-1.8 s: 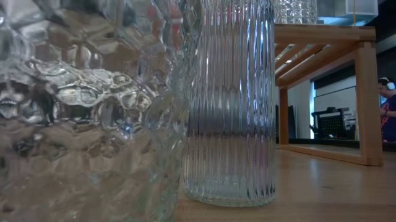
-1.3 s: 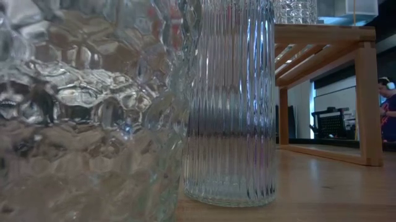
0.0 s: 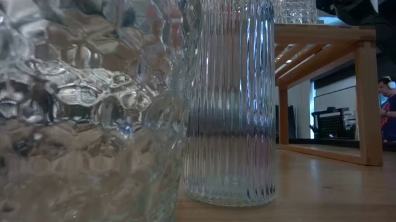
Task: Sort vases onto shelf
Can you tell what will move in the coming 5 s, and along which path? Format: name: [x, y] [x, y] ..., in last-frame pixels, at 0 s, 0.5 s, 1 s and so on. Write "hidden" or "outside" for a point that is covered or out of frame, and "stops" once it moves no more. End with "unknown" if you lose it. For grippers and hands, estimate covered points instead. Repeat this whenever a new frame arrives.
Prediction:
wooden slatted shelf: [303, 91] [303, 91] [303, 91] [303, 91] [303, 91] [303, 91] [306, 90] [310, 87] [313, 86] stops

